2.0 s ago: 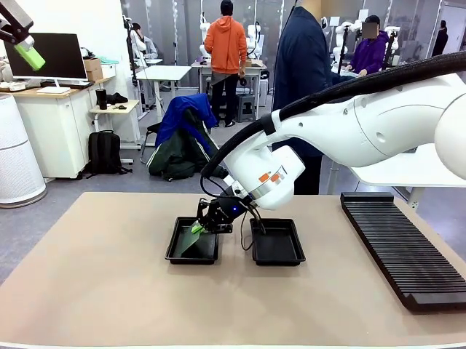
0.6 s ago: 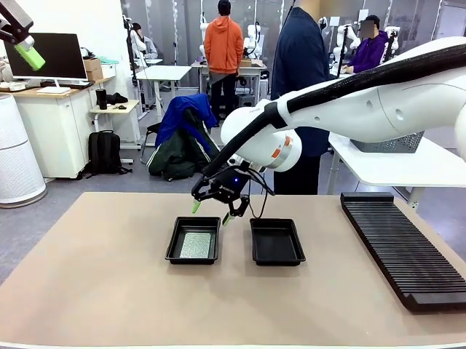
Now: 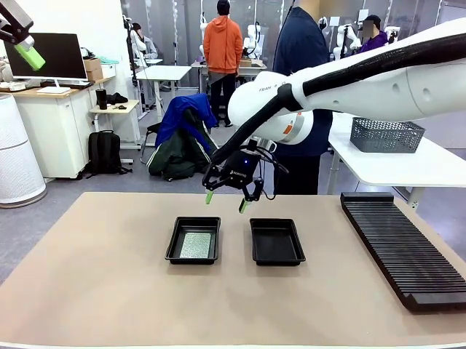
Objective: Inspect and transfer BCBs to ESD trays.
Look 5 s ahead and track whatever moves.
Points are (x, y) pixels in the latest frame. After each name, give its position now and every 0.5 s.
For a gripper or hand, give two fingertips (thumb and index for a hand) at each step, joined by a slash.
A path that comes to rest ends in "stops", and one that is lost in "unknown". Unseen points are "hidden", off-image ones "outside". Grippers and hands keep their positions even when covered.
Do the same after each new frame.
robot's left gripper: (40, 68)/outside (40, 68)/outside (40, 68)/outside (40, 68)/outside (44, 71)/(2, 89) (90, 99)/(50, 110) (131, 130)/(95, 134) (155, 157)/(122, 159) (170, 178)/(137, 178) (176, 193)/(144, 192) (182, 201)/(150, 199)
robot's right gripper: (239, 211)/(208, 202) (244, 202)/(214, 193) (243, 203)/(213, 194) (243, 203)/(213, 194) (243, 202)/(213, 193) (248, 198)/(219, 184) (257, 202)/(230, 182) (270, 202)/(245, 179) stops

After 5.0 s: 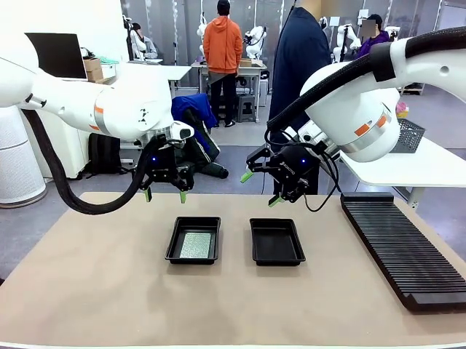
green circuit board: hidden hidden hidden hidden hidden (400, 147) (393, 208) (391, 217) stops
hand on the left: outside outside outside outside (297, 131)/(295, 139) (265, 155)/(261, 163) (251, 161)/(247, 169) (249, 164)/(245, 172) (244, 171)/(239, 178) (235, 187)/(230, 191) (250, 193)/(246, 199)
hand on the right: outside outside outside outside outside (397, 135)/(401, 141) (390, 197)/(393, 204) (388, 208)/(391, 214) (383, 205)/(387, 213) (354, 171)/(358, 177) outside
robot's left gripper: (182, 201)/(150, 199) (181, 201)/(149, 199) (184, 212)/(154, 210) (191, 224)/(162, 222) (191, 232)/(163, 229) (187, 235)/(163, 233) (184, 237)/(167, 236) (179, 238)/(170, 237) (174, 238)/(172, 238) (176, 237)/(175, 237) (169, 237)/(169, 237)

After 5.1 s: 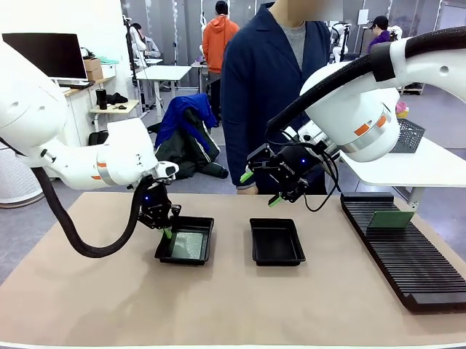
green circuit board: (187, 246) (172, 243) (138, 244) (103, 248) (94, 249) (93, 252) stops
black plastic tray: (186, 241) (170, 238) (137, 237) (102, 241) (92, 243) (91, 245) stops
hand on the left: (255, 194)/(250, 201) (267, 194)/(262, 201) outside outside outside outside outside outside outside outside outside
robot's left gripper: (168, 237)/(168, 237) (160, 234)/(160, 234) (124, 235)/(123, 235) (84, 238)/(83, 238) (74, 238)/(73, 238) (76, 242)/(75, 242) (85, 242)/(69, 244) (84, 234)/(56, 237) (66, 215)/(33, 215) (48, 180)/(11, 178) (49, 168)/(11, 166)

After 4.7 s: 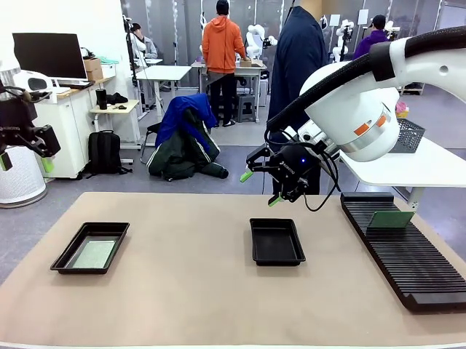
hand on the left: outside outside outside outside (379, 98)/(382, 103) (378, 98)/(381, 102) (377, 97)/(381, 102) (376, 97)/(380, 101) (378, 95)/(382, 97) (380, 92)/(385, 92) (380, 93)/(385, 95)
robot's right gripper: (268, 203)/(243, 180) (268, 203)/(243, 180) (268, 203)/(243, 180) (268, 203)/(243, 180) (310, 199)/(281, 184) (417, 167)/(399, 174) (459, 142)/(464, 166) outside outside (465, 138)/outside (434, 161)/(451, 185)

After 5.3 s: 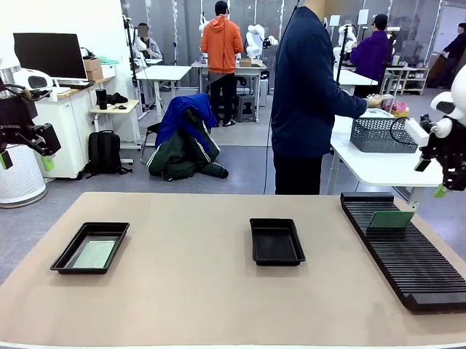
green circuit board: (390, 220) (390, 220) (390, 220) (390, 220) (390, 220) (390, 220) (390, 220) (390, 220) (391, 219) (395, 214) (399, 208)
hand on the left: (379, 96)/(384, 99) (380, 97)/(386, 99) (372, 91)/(378, 92) (354, 93)/(360, 100) (343, 118)/(347, 125) (322, 138)/(323, 144) (301, 158)/(300, 163) (292, 171)/(288, 176) (298, 173)/(294, 178) (306, 171)/(303, 176) (315, 170)/(311, 175)
hand on the right: outside (351, 91)/(356, 96) (358, 86)/(362, 91) (356, 89)/(360, 93) (363, 111)/(366, 116) outside outside outside outside outside outside
robot's right gripper: (419, 171)/(436, 195) (407, 187)/(421, 210) (400, 198)/(412, 221) (396, 203)/(407, 225) (394, 207)/(404, 227) (396, 211)/(403, 226) (395, 214)/(400, 223) (396, 216)/(398, 220) (397, 217)/(397, 217) stops

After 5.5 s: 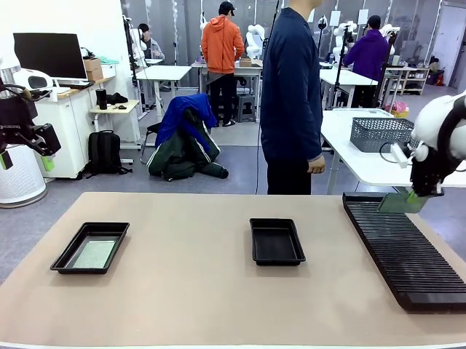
green circuit board: (403, 203) (432, 170) (450, 149) (451, 147) (448, 146) (426, 151) (384, 161) (341, 171) (313, 185) (294, 202) (275, 218)
hand on the left: (323, 168)/(320, 173) (318, 167)/(315, 172) (318, 165)/(312, 172) (320, 167)/(313, 176) (319, 169)/(313, 176) (320, 167)/(315, 174) outside outside outside outside (318, 181)/(312, 187)
robot's right gripper: (409, 200)/(409, 201) (451, 163)/(451, 163) outside outside outside (445, 145)/(445, 145) (402, 144)/(402, 144) (351, 167)/(351, 166) (309, 185)/(309, 185) (287, 207)/(287, 207) (280, 220)/(280, 219)

